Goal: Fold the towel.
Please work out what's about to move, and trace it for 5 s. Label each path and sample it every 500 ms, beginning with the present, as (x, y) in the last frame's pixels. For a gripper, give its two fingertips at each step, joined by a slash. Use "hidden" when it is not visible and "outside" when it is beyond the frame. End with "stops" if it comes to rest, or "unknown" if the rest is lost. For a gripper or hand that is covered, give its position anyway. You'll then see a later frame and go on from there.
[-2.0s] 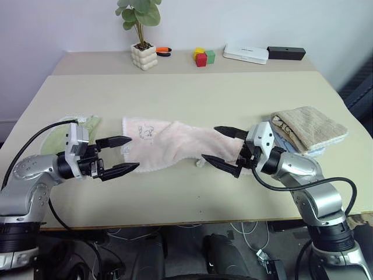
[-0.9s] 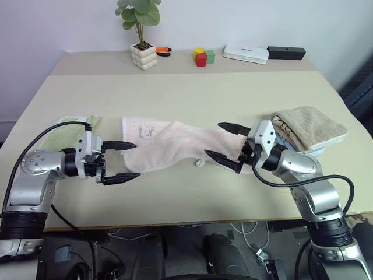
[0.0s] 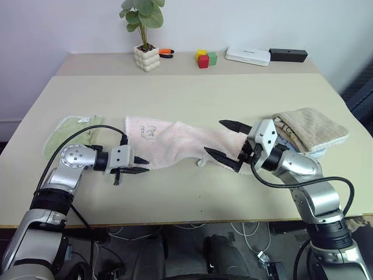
pink towel: (190, 146) (194, 144) (192, 144) (192, 140) (191, 135) (191, 131) (182, 94) (187, 124) (190, 150) (190, 161) (191, 163)
left gripper: (150, 163)/(150, 170) (144, 152)/(146, 156) (142, 152)/(144, 155) (140, 137)/(142, 140) (136, 118)/(138, 121) (131, 99)/(134, 101) (117, 76)/(119, 79) (120, 125)/(122, 130) (118, 166)/(121, 170) (119, 181)/(121, 185) (124, 175)/(126, 179)
right gripper: (219, 121)/(203, 147) (244, 119)/(233, 146) (254, 121)/(255, 148) (250, 116)/(253, 136) (246, 109)/(247, 121) (241, 102)/(241, 106) (249, 93)/(250, 96) (256, 135)/(257, 140) (264, 167)/(265, 172) (262, 172)/(264, 181) (259, 172)/(263, 190)

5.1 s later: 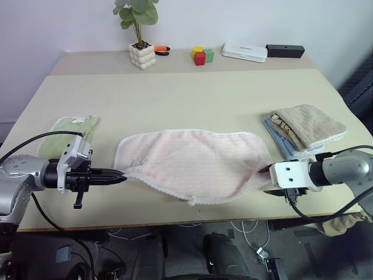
pink towel: (192, 164) (192, 164) (195, 167) (196, 167) (196, 165) (190, 158) (190, 154) stops
left gripper: (125, 174)/(127, 178) (126, 174)/(128, 178) (124, 178)/(126, 182) (119, 180)/(122, 184) (116, 175)/(119, 179) (126, 145)/(128, 148) (129, 137)/(131, 140) (131, 135)/(133, 138) (132, 134)/(135, 136) (128, 126)/(135, 139) (122, 113)/(133, 134)
right gripper: (258, 171)/(263, 191) (263, 177)/(265, 181) (270, 194)/(272, 199) (279, 200)/(280, 204) (283, 195)/(283, 200) (269, 157)/(269, 162) (263, 139)/(264, 142) (262, 134)/(262, 137) (260, 129)/(261, 132) (262, 117)/(258, 131) (266, 96)/(256, 123)

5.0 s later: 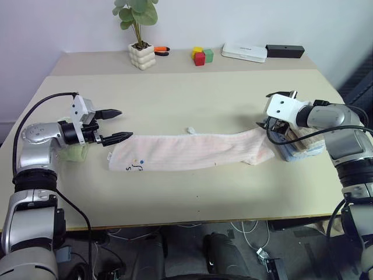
left gripper: (122, 113)/(133, 134) (124, 134)/(128, 158) (125, 151)/(126, 173) (124, 159)/(125, 164) (119, 159)/(121, 164) (120, 160)/(122, 166) (121, 161)/(123, 167) (121, 163)/(123, 168) (118, 165)/(121, 171) (116, 166)/(119, 172) (114, 168)/(117, 173)
right gripper: (266, 96)/(256, 123) (252, 102)/(241, 129) (241, 117)/(232, 144) (250, 132)/(242, 158) (266, 144)/(259, 168) (267, 148)/(262, 161) (271, 152)/(266, 156) (280, 154)/(276, 159) (278, 152)/(275, 156) (263, 144)/(261, 148) (248, 136)/(246, 139)

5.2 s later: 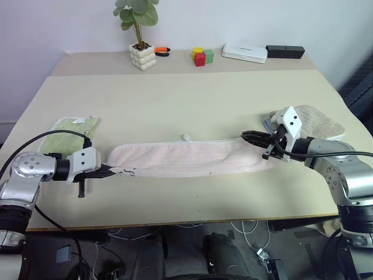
left gripper: (114, 168)/(116, 173) (121, 153)/(122, 172) (147, 130)/(149, 141) (168, 130)/(170, 131) (160, 138)/(163, 139) (144, 137)/(150, 138) (136, 131)/(147, 137) (141, 124)/(151, 142) (148, 127)/(148, 151) (147, 128)/(147, 152) (145, 128)/(145, 152)
right gripper: (242, 132)/(241, 136) (242, 131)/(241, 135) (227, 125)/(226, 129) (221, 131)/(219, 134) (234, 140)/(230, 142) (249, 139)/(242, 140) (263, 134)/(248, 134) (270, 138)/(262, 149) (274, 154)/(285, 182) (268, 152)/(277, 174) (259, 152)/(265, 163)

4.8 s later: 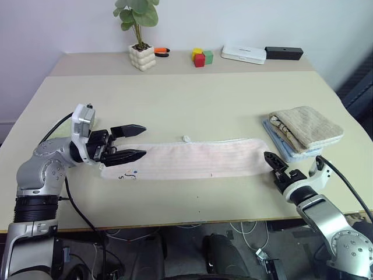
pink towel: (190, 160) (186, 159) (181, 158) (174, 157) (171, 158) (169, 158) (167, 159) stops
left gripper: (146, 128)/(147, 152) (141, 128)/(142, 152) (135, 127)/(137, 151) (129, 127)/(132, 152) (125, 133)/(129, 158) (122, 138)/(126, 163) (121, 141)/(125, 166) (125, 139)/(129, 164) (129, 138)/(133, 163) (129, 133)/(133, 158) (131, 134)/(136, 157)
right gripper: (264, 152)/(272, 169) (247, 151)/(252, 160) (226, 149)/(229, 155) (202, 152)/(205, 156) (196, 156)/(191, 163) (191, 159)/(178, 170) (187, 159)/(171, 171) (183, 157)/(173, 165) (178, 155)/(175, 158) (173, 154)/(172, 156) (198, 118)/(195, 120)

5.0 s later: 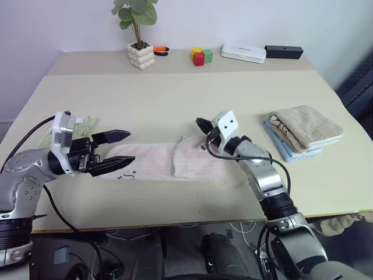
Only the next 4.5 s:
pink towel: (166, 160) (163, 161) (164, 161) (167, 160) (168, 160) (169, 160) (172, 159) (182, 156) (194, 153) (200, 155)
left gripper: (131, 134)/(136, 157) (132, 132)/(137, 155) (131, 152)/(139, 156) (125, 161)/(121, 170) (115, 163)/(109, 181) (121, 164)/(118, 177) (129, 162)/(128, 167) (157, 152)/(155, 157) (198, 153)/(196, 156) (215, 159)/(213, 161)
right gripper: (198, 118)/(195, 120) (191, 124)/(189, 126) (211, 106)/(197, 132) (207, 126)/(199, 155) (206, 126)/(198, 154) (207, 126)/(197, 154) (216, 127)/(207, 154) (239, 130)/(229, 157) (260, 136)/(249, 163) (262, 136)/(249, 162)

